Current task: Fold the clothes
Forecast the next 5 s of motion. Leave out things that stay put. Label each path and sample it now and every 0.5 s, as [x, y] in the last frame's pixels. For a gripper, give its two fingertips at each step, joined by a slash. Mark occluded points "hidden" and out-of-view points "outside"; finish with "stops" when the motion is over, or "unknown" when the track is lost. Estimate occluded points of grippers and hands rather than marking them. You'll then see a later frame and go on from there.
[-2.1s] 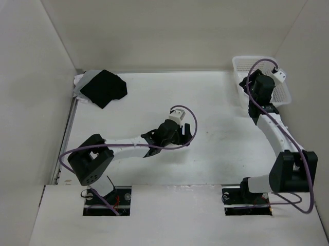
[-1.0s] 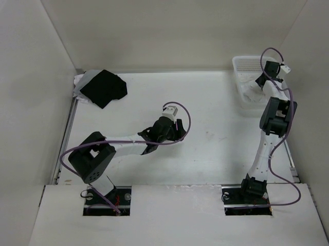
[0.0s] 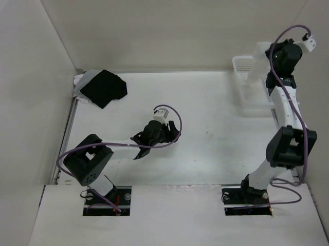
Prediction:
white camisole: [258, 72] [214, 84] [172, 146] [178, 134] [186, 114] [177, 136] [177, 136] [177, 136] [175, 134] [172, 132] [169, 130]
robot's left gripper: [172, 132]/[180, 133] [140, 117]/[149, 115] [141, 124]/[150, 120] [145, 121]/[154, 117] [133, 114]/[142, 110] [142, 133]/[151, 130] [163, 141]/[170, 143] [170, 143]/[176, 146] [172, 142]/[175, 144] [171, 142]/[172, 143] [148, 123]/[150, 123]
robot's right gripper: [273, 43]/[273, 43] [224, 55]/[224, 55] [190, 126]/[190, 126] [189, 96]/[189, 96] [173, 133]/[174, 133] [192, 144]/[194, 144] [197, 148]/[198, 148] [198, 150]/[200, 151] [197, 149]/[200, 150] [195, 148]/[198, 150] [191, 128]/[191, 128]

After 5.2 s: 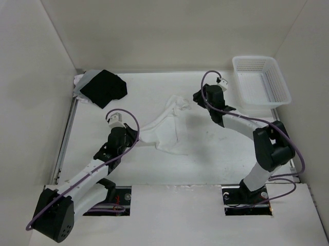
white camisole: [168, 129] [167, 128] [167, 128] [167, 127] [172, 126] [199, 130] [211, 122] [187, 106] [174, 113] [174, 129] [174, 129]
robot's left gripper: [137, 132]/[138, 132] [138, 137]/[139, 136] [139, 138]/[140, 137] [138, 136]/[139, 135] [118, 95]/[119, 94] [116, 84]/[117, 83] [171, 135]/[174, 134] [147, 104]/[150, 103] [144, 137]/[148, 135] [146, 141]/[151, 138] [150, 129]/[155, 127]
robot's right gripper: [194, 96]/[199, 99] [190, 146]/[195, 146] [188, 150]/[190, 150] [188, 149]/[188, 149] [220, 111]/[220, 111] [216, 86]/[216, 86] [206, 92]/[206, 92] [203, 50]/[203, 50] [201, 141]/[201, 141] stops

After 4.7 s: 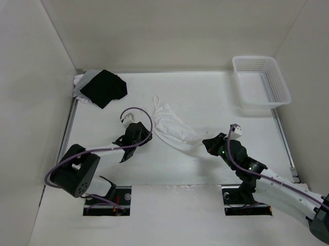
white camisole: [174, 129] [174, 129] [174, 129] [173, 129] [171, 129] [168, 126] [175, 123] [170, 108] [169, 98] [168, 120] [168, 134]
robot's left gripper: [146, 136]/[151, 133] [152, 127]/[156, 126] [154, 127]/[156, 126] [150, 130]/[154, 129] [149, 131]/[151, 131] [138, 110]/[139, 109] [121, 96]/[122, 96] [128, 70]/[130, 69] [127, 71]/[129, 70] [129, 135]/[130, 135] [130, 131]/[131, 131]
robot's right gripper: [203, 140]/[203, 140] [201, 140]/[201, 140] [202, 138]/[202, 138] [203, 138]/[203, 138] [204, 137]/[204, 137] [211, 118]/[211, 118] [224, 103]/[224, 103] [209, 72]/[209, 72] [215, 75]/[215, 75] [202, 145]/[202, 145] [201, 143]/[201, 143]

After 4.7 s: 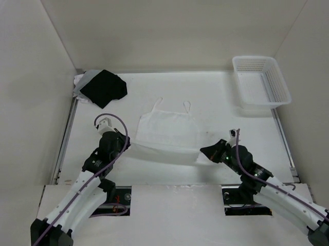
white camisole: [167, 135] [169, 132] [169, 127] [168, 121] [168, 120] [168, 120] [168, 123] [162, 139] [163, 135] [164, 131] [164, 130]
robot's left gripper: [127, 138]/[129, 137] [132, 123]/[133, 122] [136, 97]/[138, 96] [132, 109]/[137, 105] [132, 132]/[137, 128] [134, 130]/[136, 128] [135, 124]/[136, 123] [118, 121]/[119, 120] [126, 130]/[127, 129] [134, 109]/[134, 108] [127, 120]/[128, 119]
robot's right gripper: [201, 149]/[201, 149] [203, 134]/[203, 134] [203, 106]/[203, 106] [200, 107]/[203, 109] [198, 134]/[202, 136] [196, 137]/[196, 137] [197, 133]/[197, 133] [204, 144]/[204, 144] [200, 136]/[200, 136] [194, 114]/[194, 114] [198, 123]/[198, 123]

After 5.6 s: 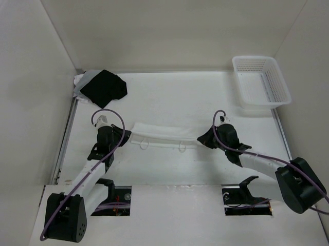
white camisole: [164, 136] [165, 138] [166, 140] [166, 140] [166, 140] [168, 141] [175, 142] [172, 141] [168, 140] stops
robot's left gripper: [129, 132]/[130, 131] [128, 142]/[130, 141] [140, 134]/[142, 133] [137, 137]/[140, 135] [136, 134]/[139, 132] [137, 131]/[140, 129] [141, 133]/[144, 132] [141, 132]/[144, 130] [138, 129]/[141, 127] [161, 135]/[164, 134] [153, 140]/[157, 138]
robot's right gripper: [197, 138]/[197, 138] [195, 149]/[196, 150] [192, 141]/[192, 141] [194, 143]/[196, 144] [196, 142]/[201, 144] [197, 144]/[197, 144] [202, 138]/[202, 138] [172, 127]/[172, 127] [152, 134]/[157, 134] [177, 133]/[177, 133] [181, 134]/[181, 134]

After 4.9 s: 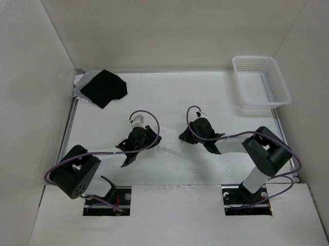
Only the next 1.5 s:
robot's left gripper: [157, 138]/[160, 137] [152, 137]/[156, 135] [147, 130]/[152, 129] [140, 128]/[148, 125]
robot's right gripper: [180, 136]/[180, 136] [180, 132]/[182, 133] [201, 122]/[201, 122] [202, 137]/[209, 139]

